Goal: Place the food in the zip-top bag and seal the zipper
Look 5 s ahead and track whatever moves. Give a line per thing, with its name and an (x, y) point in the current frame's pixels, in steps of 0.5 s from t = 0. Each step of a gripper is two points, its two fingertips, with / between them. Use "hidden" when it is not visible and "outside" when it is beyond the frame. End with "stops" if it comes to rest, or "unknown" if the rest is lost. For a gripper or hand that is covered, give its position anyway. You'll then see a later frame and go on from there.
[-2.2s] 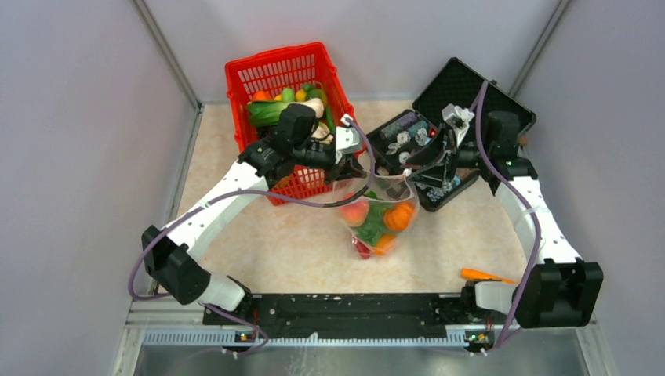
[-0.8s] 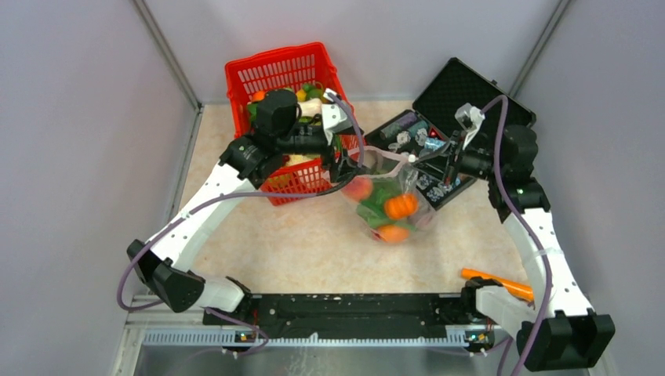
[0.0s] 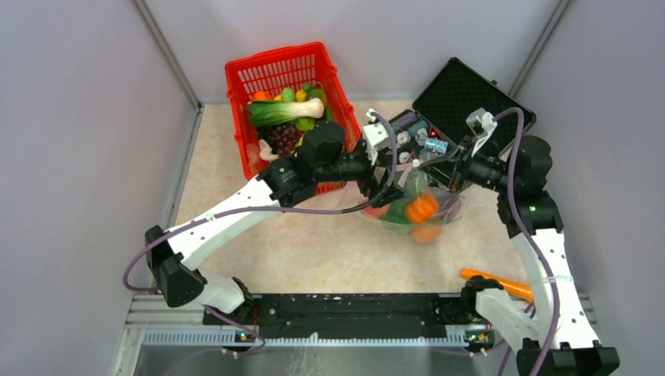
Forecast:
clear zip-top bag with food: (406, 204) (403, 204) (397, 205) (373, 211) (370, 225) (367, 232) (371, 229) (379, 223) stops
robot's left gripper: (393, 165)/(408, 194) (393, 181)/(400, 192) (389, 189)/(389, 189) (378, 195)/(378, 195) (375, 208)/(375, 208) (377, 214)/(377, 214) (380, 210)/(380, 210) (383, 186)/(380, 219) (405, 176)/(406, 194) (410, 183)/(410, 193) (410, 187)/(410, 193)
robot's right gripper: (420, 166)/(420, 166) (420, 167)/(420, 167) (417, 173)/(421, 166) (416, 188)/(425, 168) (414, 207)/(415, 183) (411, 213)/(408, 187) (403, 201)/(403, 200) (402, 196)/(402, 196) stops

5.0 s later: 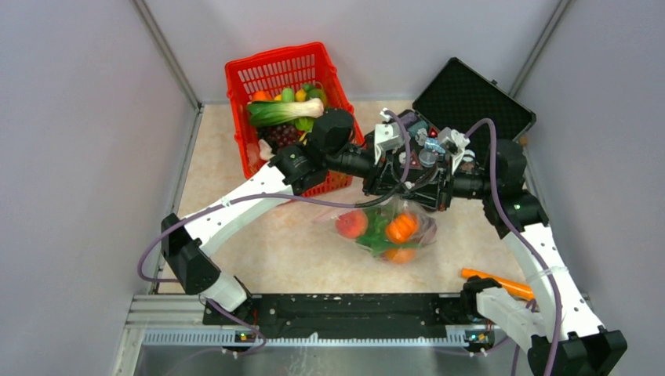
robot's left gripper: (410, 188)/(410, 193) (411, 189)/(411, 189) (404, 191)/(404, 191) (400, 194)/(400, 194) (400, 199)/(400, 199) (397, 200)/(397, 200) (396, 197)/(396, 197) (394, 197)/(394, 197) (395, 198)/(395, 198) (393, 184)/(393, 184) (397, 195)/(397, 195)
robot's right gripper: (401, 195)/(401, 195) (401, 194)/(401, 194) (401, 195)/(401, 195) (401, 196)/(401, 196) (400, 199)/(401, 193) (398, 199)/(398, 199) (398, 196)/(398, 196) (398, 196)/(398, 196) (398, 196)/(401, 184) (413, 201)/(421, 177) (406, 200)/(409, 186)

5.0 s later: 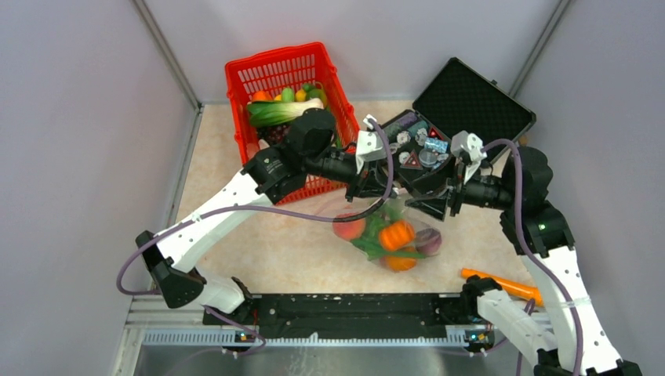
robot's left gripper: (397, 195)/(397, 195) (400, 202)/(400, 202) (400, 200)/(400, 200) (398, 200)/(398, 200) (392, 199)/(392, 199) (378, 202)/(378, 202) (383, 203)/(383, 203) (388, 205)/(388, 205) (387, 205)/(387, 205) (384, 203)/(384, 203) (383, 194)/(385, 215)
robot's right gripper: (406, 200)/(410, 186) (402, 197)/(404, 188) (402, 199)/(402, 197) (402, 199)/(402, 199) (402, 198)/(402, 198) (402, 198)/(402, 198) (397, 203)/(400, 187) (391, 201)/(392, 190) (389, 203)/(389, 203) stops

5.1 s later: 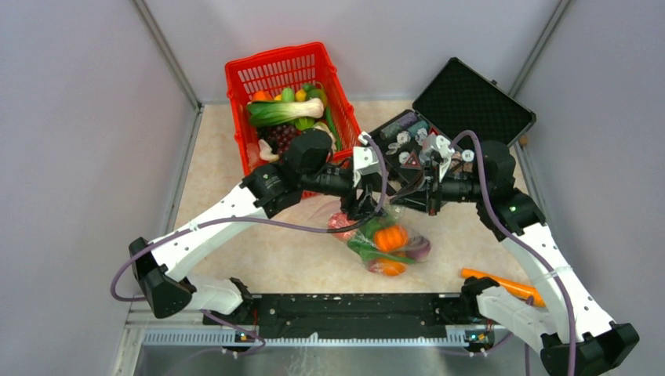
clear zip-top bag with food: (375, 235) (375, 235) (375, 235) (375, 235) (374, 234) (364, 225) (368, 225) (372, 233) stops
robot's left gripper: (386, 193)/(387, 215) (385, 202)/(385, 208) (384, 200)/(384, 201) (372, 202)/(372, 203) (360, 204)/(360, 205) (371, 199)/(371, 200) (378, 200)/(378, 201) (380, 202)/(380, 202) (380, 201)/(380, 202) (375, 202)/(375, 202) (349, 200)/(349, 201)
robot's right gripper: (391, 200)/(391, 200) (391, 200)/(391, 200) (391, 199)/(391, 199) (392, 198)/(392, 198) (393, 198)/(393, 198) (395, 197)/(399, 176) (392, 201)/(394, 183) (385, 202)/(385, 195) (382, 202)/(382, 200) (386, 203)/(386, 203) (389, 201)/(389, 201)

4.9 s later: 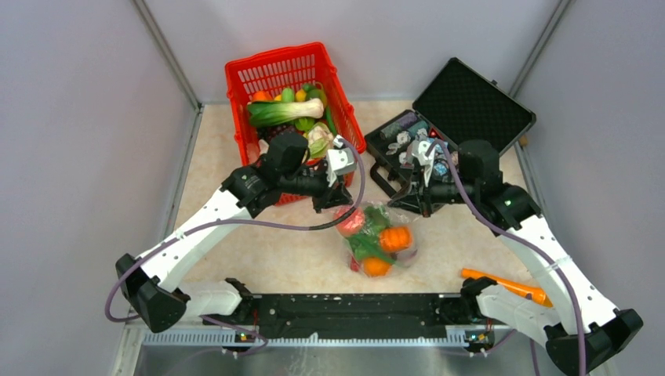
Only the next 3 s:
clear zip-top bag with food: (374, 235) (377, 234) (378, 232) (381, 220) (385, 198) (389, 191) (390, 191)
robot's left gripper: (352, 200)/(352, 201) (336, 199)/(336, 200) (328, 198)/(328, 199) (311, 177)/(328, 201) (296, 153)/(323, 175) (275, 146)/(306, 157) (224, 143)/(253, 133)
robot's right gripper: (389, 202)/(389, 202) (392, 197)/(392, 197) (393, 196)/(393, 196) (396, 190)/(396, 190) (401, 164)/(410, 158) (427, 144)/(453, 141) (494, 129)/(523, 140)

